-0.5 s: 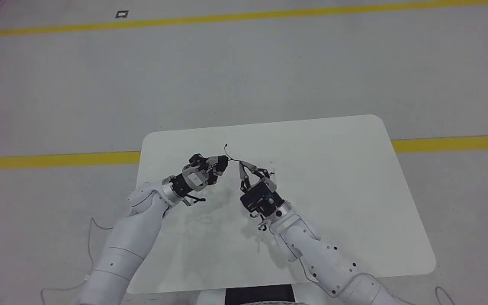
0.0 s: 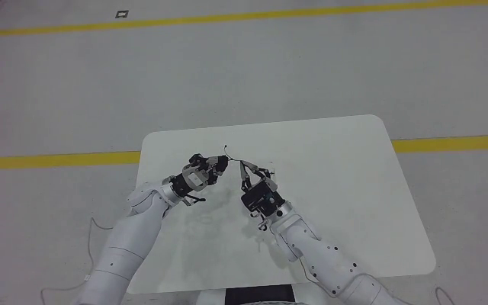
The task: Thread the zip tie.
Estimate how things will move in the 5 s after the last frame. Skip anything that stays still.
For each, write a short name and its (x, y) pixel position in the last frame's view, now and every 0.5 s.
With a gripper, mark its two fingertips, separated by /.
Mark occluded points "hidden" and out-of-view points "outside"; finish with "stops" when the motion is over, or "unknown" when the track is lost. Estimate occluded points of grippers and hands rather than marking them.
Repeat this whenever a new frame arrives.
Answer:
black zip tie: (231, 158) (234, 158) (237, 159) (238, 159) (239, 159) (240, 159) (241, 159) (242, 159) (244, 159) (246, 159) (247, 163)
robot's right gripper: (236, 160)/(237, 159) (240, 159)/(240, 159) (243, 159)/(243, 159) (244, 158)/(245, 158) (246, 158)/(246, 158) (247, 158)/(248, 157) (249, 157)/(249, 157) (250, 157)/(251, 157) (252, 156)/(252, 156) (255, 156)/(255, 156) (256, 158)/(263, 155)

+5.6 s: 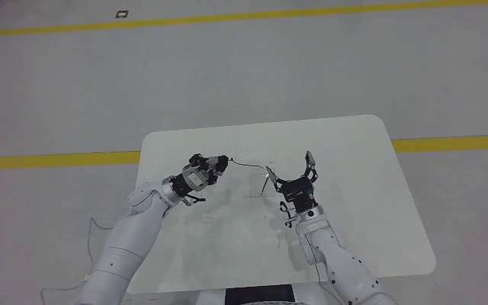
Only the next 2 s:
robot's right gripper: (260, 168)/(306, 152) (264, 167)/(310, 151) (272, 174)/(316, 156) stops

